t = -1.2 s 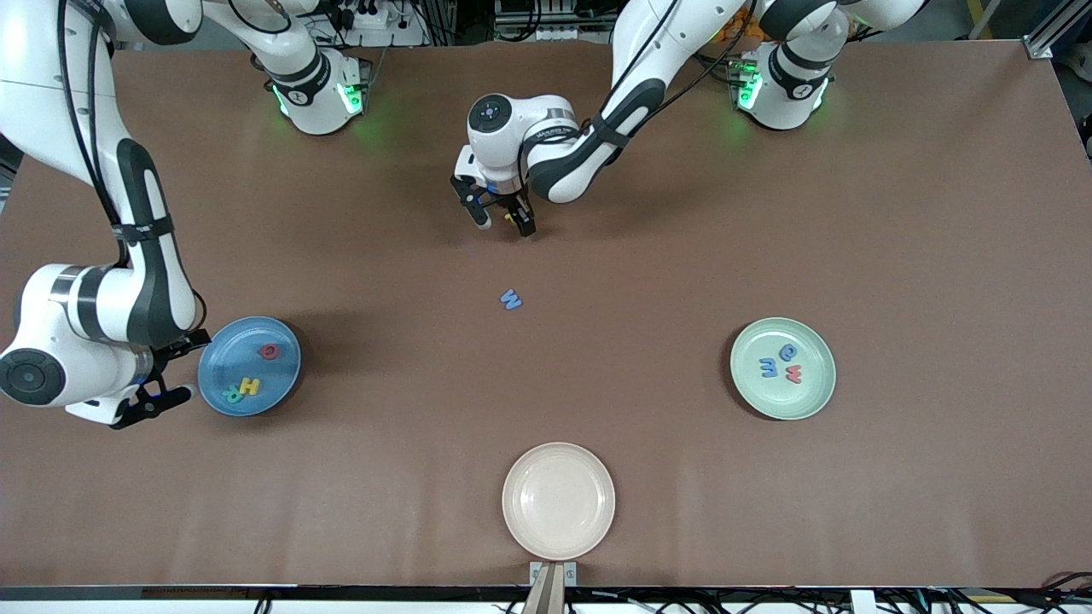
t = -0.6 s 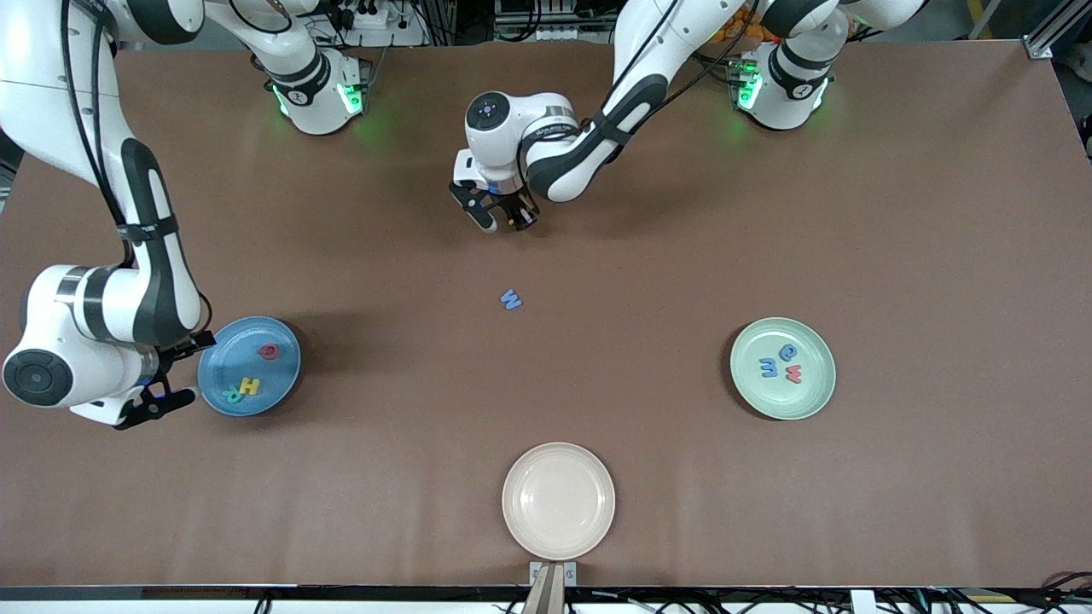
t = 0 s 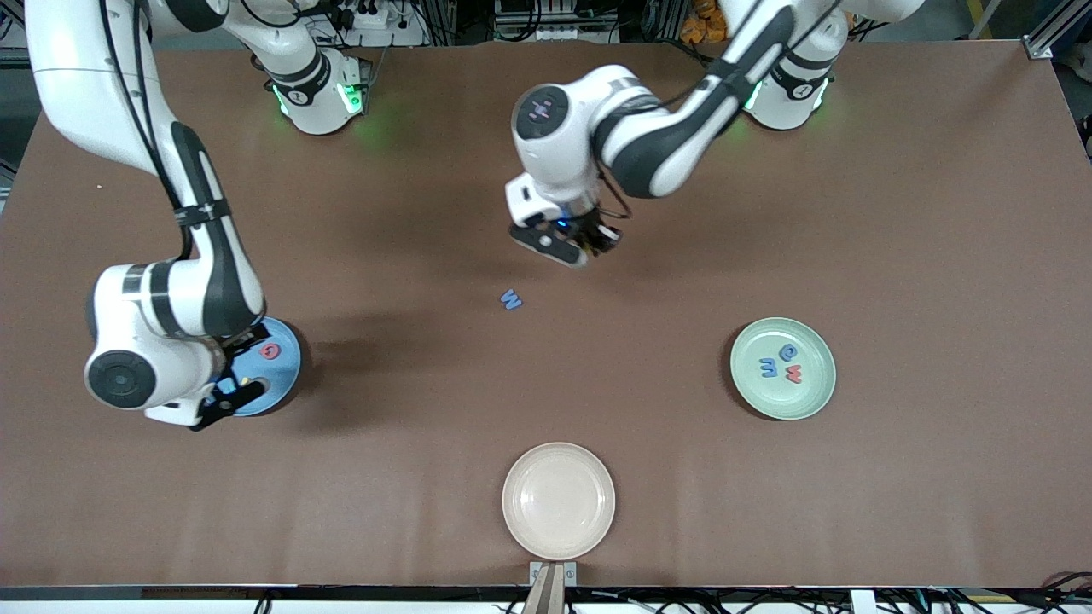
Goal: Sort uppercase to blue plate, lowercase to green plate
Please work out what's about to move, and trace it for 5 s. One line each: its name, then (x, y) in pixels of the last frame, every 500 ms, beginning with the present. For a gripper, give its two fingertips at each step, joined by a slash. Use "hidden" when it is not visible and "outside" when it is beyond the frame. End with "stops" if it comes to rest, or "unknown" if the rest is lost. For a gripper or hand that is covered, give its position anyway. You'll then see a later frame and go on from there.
robot's left gripper: (582, 246)/(594, 251) (709, 313)/(724, 316) (778, 356)/(792, 359) (777, 368)/(814, 377) (821, 314)/(889, 325) (877, 242)/(951, 247) (905, 221)/(979, 224) (928, 218)/(1004, 219) (929, 204)/(1007, 208) (927, 200)/(1005, 207) (918, 199)/(995, 206)
robot's right gripper: (214, 362)/(259, 337) (337, 350)/(379, 322) (454, 338)/(492, 312) (465, 330)/(501, 307) (482, 315)/(518, 294) (494, 307)/(530, 285) (517, 289)/(551, 265) (511, 296)/(546, 273) (519, 295)/(539, 282) (509, 309)/(523, 301) (390, 367)/(406, 359)

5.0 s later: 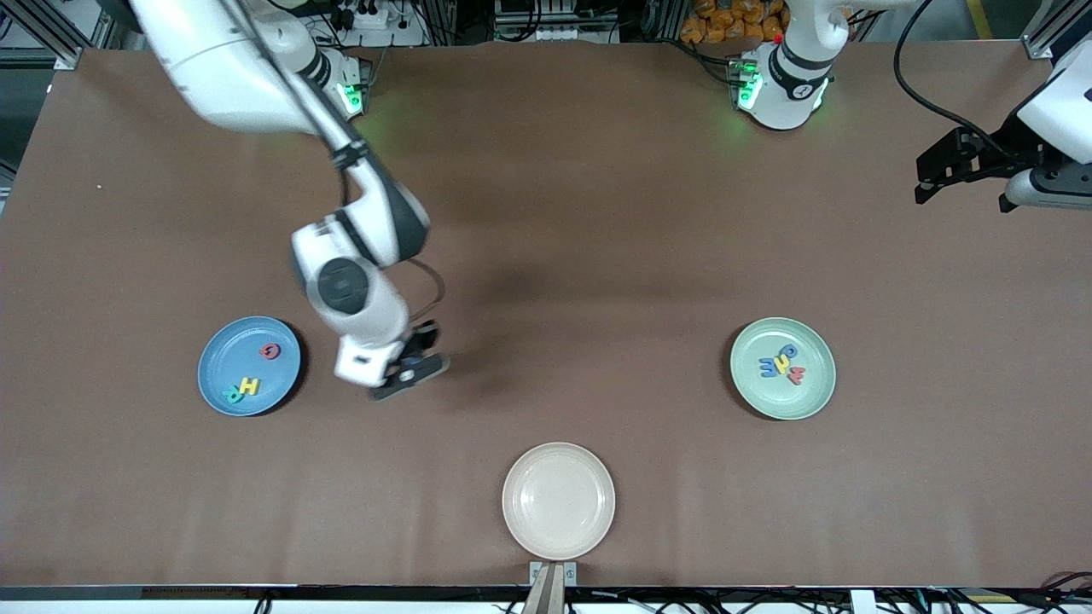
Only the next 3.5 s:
robot's right gripper: (407, 361)/(423, 353) (247, 396)/(263, 386) (198, 381)/(220, 367) (197, 380)/(239, 352) (183, 337)/(227, 316) (161, 286)/(212, 266) (122, 281)/(183, 267) (43, 242)/(113, 235)

